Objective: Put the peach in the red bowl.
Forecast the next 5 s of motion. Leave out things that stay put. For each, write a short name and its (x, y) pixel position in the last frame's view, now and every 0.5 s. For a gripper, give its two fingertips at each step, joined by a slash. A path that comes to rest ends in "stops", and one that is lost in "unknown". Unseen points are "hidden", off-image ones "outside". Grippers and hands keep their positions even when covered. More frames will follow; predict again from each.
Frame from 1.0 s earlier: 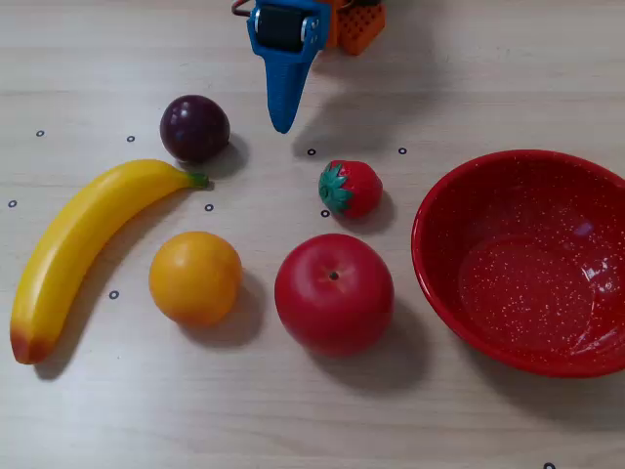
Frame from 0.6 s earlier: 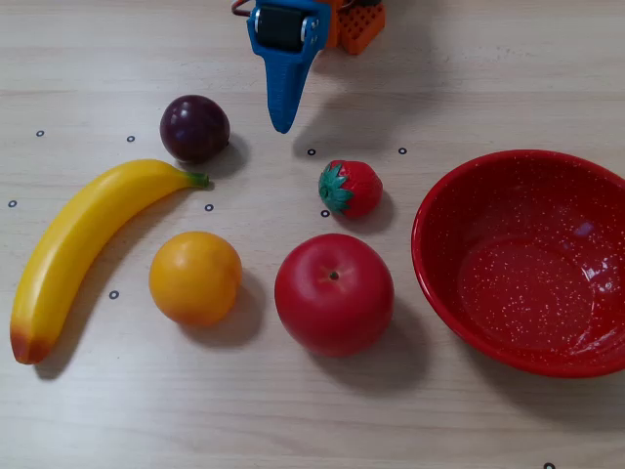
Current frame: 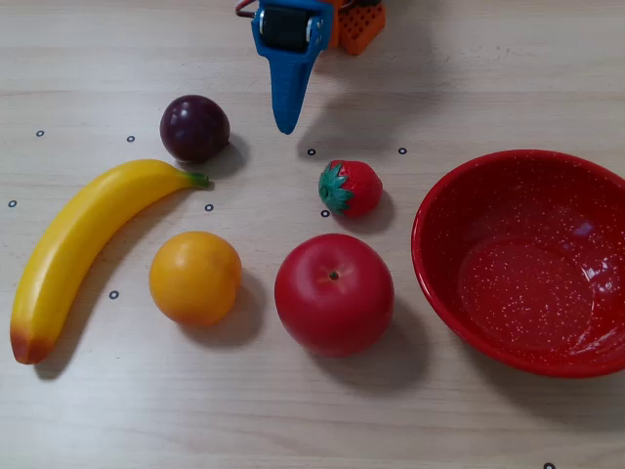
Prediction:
yellow-orange peach: (195, 278) (195, 278) (195, 278) (195, 278) (197, 275) (198, 272) (196, 279) (219, 242) (373, 71) (596, 80) (549, 236)
blue robot gripper: (286, 133)/(288, 125) (256, 114)/(260, 109) (196, 182)/(203, 176) (175, 257)/(191, 212) (172, 307)/(189, 234) (179, 337)/(195, 245) (186, 345)/(199, 248) (215, 297)/(221, 213) (381, 105)/(365, 71) (621, 100)/(557, 94) (581, 264)/(504, 202)

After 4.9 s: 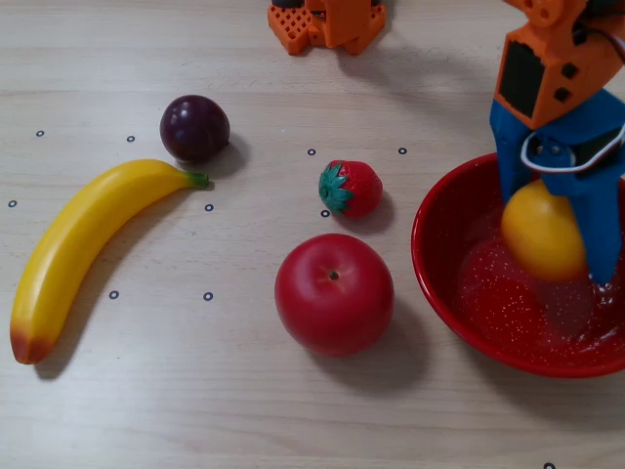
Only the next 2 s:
yellow-orange peach: (553, 230) (534, 263) (515, 297) (498, 293) (501, 296)
blue robot gripper: (603, 283)/(518, 217) (496, 186)/(448, 144) (390, 88)/(379, 71) (308, 69)/(309, 54) (295, 119)/(296, 108)

